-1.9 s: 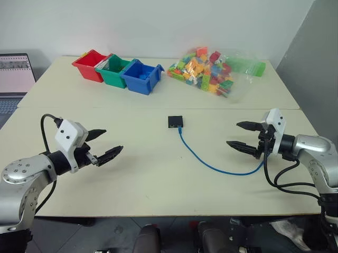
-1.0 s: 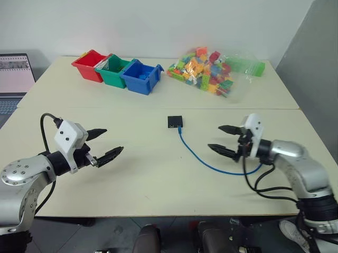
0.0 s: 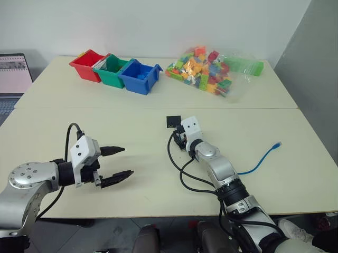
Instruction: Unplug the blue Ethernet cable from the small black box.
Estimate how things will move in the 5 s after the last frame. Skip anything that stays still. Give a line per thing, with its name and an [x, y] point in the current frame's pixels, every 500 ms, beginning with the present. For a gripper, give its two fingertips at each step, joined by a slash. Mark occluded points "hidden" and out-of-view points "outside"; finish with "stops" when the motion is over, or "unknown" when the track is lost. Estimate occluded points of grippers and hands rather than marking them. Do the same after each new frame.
small black box: [175, 122] [175, 121] [162, 136] [154, 146] [150, 151] [150, 149] [150, 153] stops
blue Ethernet cable: [223, 171] [224, 171] [227, 168] [227, 165] [225, 163] [225, 163] [226, 167] [227, 169] [227, 170] [229, 167] [229, 167]
left gripper: [125, 149]/[134, 171] [125, 149]/[135, 170] [136, 144]/[142, 158] [144, 143]/[147, 153] [149, 146]/[152, 153] [151, 147]/[153, 151] [152, 151]/[154, 154] stops
right gripper: [180, 128]/[175, 131] [180, 128]/[178, 129] [173, 132]/[173, 136] [168, 136]/[168, 141] [164, 139]/[165, 145] [163, 138]/[165, 147] [167, 137]/[167, 149] [165, 139]/[163, 150] [161, 140]/[160, 151] [166, 141]/[163, 150] [166, 140]/[163, 149]

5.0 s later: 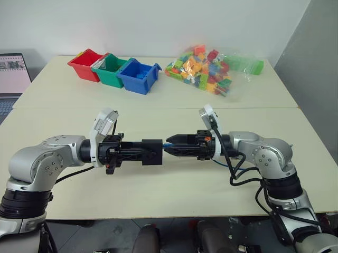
small black box: [152, 152] [151, 152] [151, 153] [152, 154] [152, 154] [152, 154] [152, 154] [143, 144] [132, 130] [120, 116] [116, 113]
blue Ethernet cable: [229, 167] [230, 164] [231, 165] [230, 167] [230, 166] [231, 164] [231, 161] [246, 158] [265, 155] [283, 152] [283, 152]
left gripper: [155, 150]/[156, 153] [154, 150]/[155, 153] [154, 151]/[156, 155] [154, 152]/[156, 155] [154, 152]/[156, 155] [155, 152]/[156, 155] [155, 152]/[156, 155] [145, 141]/[148, 144] [134, 126]/[137, 131] [122, 112]/[127, 118] [113, 114]/[123, 119]
right gripper: [166, 140]/[163, 149] [167, 143]/[165, 148] [168, 145]/[165, 150] [165, 145]/[163, 152] [164, 145]/[163, 151] [165, 146]/[163, 151] [166, 147]/[164, 151] [177, 137]/[173, 143] [192, 124]/[185, 133] [206, 112]/[196, 123] [191, 115]/[181, 129]

